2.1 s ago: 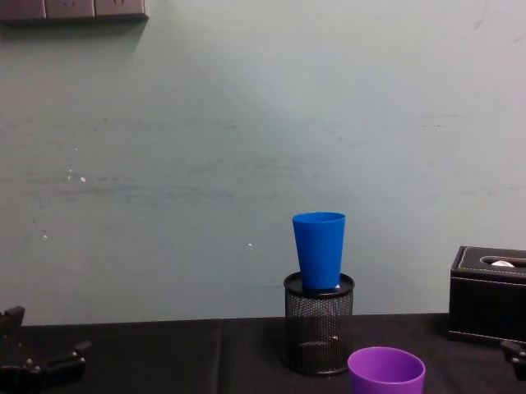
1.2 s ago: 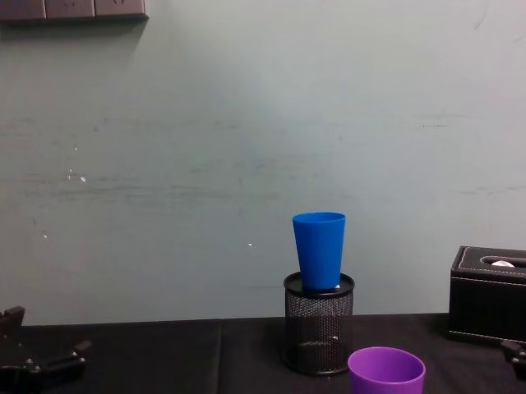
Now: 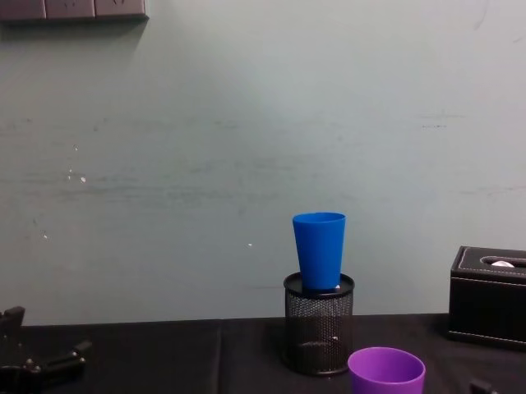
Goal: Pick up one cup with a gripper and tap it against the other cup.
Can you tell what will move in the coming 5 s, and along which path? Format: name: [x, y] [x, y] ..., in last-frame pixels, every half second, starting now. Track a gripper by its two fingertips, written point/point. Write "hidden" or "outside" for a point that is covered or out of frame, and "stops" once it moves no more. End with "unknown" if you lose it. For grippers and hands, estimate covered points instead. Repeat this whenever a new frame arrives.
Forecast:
purple plastic cup: [386, 384] [386, 384] [386, 384] [386, 384] [386, 384] [386, 384] [386, 384] [387, 384] [388, 384] [388, 384] [393, 367]
robot's right gripper: [475, 391]/outside outside/[498, 377] outside/[456, 381] outside/[434, 373] outside/[420, 370] outside/[409, 366] outside/[403, 363] [349, 392]/[398, 365] [353, 391]/[395, 367] [353, 391]/[395, 367] [356, 377]/[398, 354]

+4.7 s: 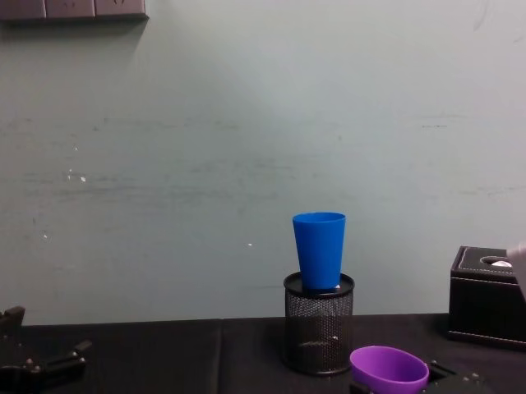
purple plastic cup: [389, 383] [395, 355] [400, 306] [393, 287] [385, 268] [381, 259] [380, 256] [378, 254] [373, 248] [363, 241] [354, 237]
robot's right gripper: [353, 390]/[396, 367] [361, 349]/[404, 328] [367, 293]/[411, 275] [363, 268]/[407, 253] [355, 252]/[398, 238] [351, 243]/[393, 229] [352, 243]/[393, 230] [352, 244]/[393, 230] [346, 235]/[387, 223] [334, 227]/[374, 215] [326, 224]/[366, 212]

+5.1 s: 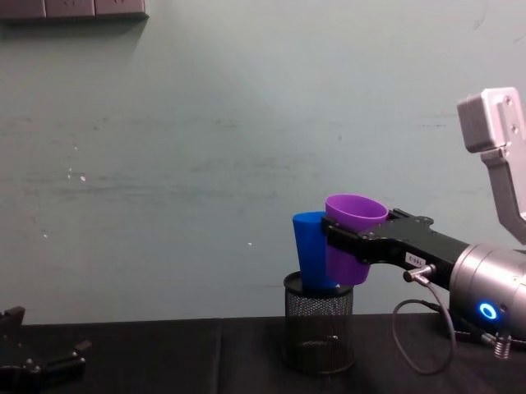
purple plastic cup: [353, 237] [348, 237] [347, 238] [347, 238] [349, 239] [359, 245] [370, 250] [369, 250] [369, 251] [371, 263] [379, 297]
robot's right gripper: [326, 223]/[365, 212] [321, 224]/[360, 212] [320, 223]/[359, 212] [321, 223]/[359, 213] [321, 224]/[359, 213] [332, 231]/[371, 218] [342, 237]/[381, 223] [341, 236]/[380, 222] [340, 235]/[380, 222] [341, 248]/[380, 234] [348, 280]/[389, 265]

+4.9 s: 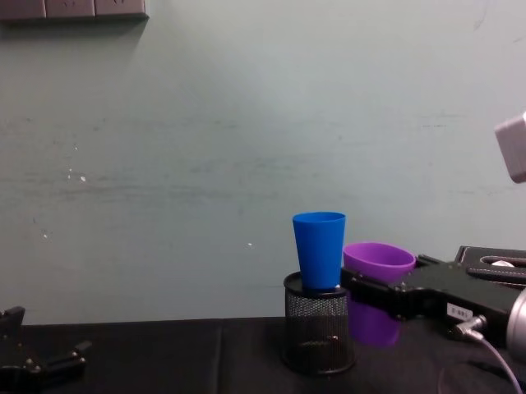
purple plastic cup: [377, 291] [388, 318] [397, 344] [400, 366] [401, 376] [403, 383] stops
robot's right gripper: [345, 276]/[386, 261] [361, 295]/[402, 279] [363, 336]/[403, 315] [366, 369]/[406, 345] [367, 385]/[407, 359] [368, 390]/[408, 365] stops

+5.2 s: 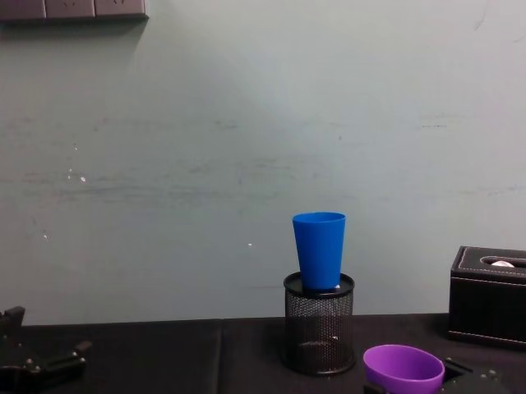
robot's right gripper: [368, 391]/[409, 365] outside/[417, 362] outside/[417, 362] [362, 384]/[417, 350] [367, 347]/[422, 319] [370, 334]/[424, 308] [369, 335]/[424, 309] [369, 336]/[424, 309] [369, 336]/[424, 309] [370, 335]/[426, 309] [406, 312]/[463, 294]

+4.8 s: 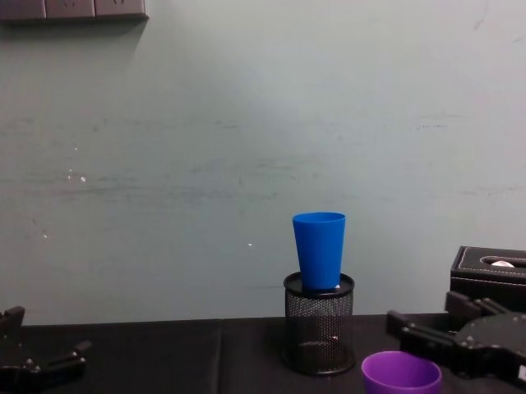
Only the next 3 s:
robot's right gripper: [388, 323]/[445, 301] [431, 306]/[491, 291] [441, 308]/[502, 293] [440, 319]/[501, 303] [440, 340]/[500, 324] [430, 348]/[490, 331] [431, 349]/[491, 332]

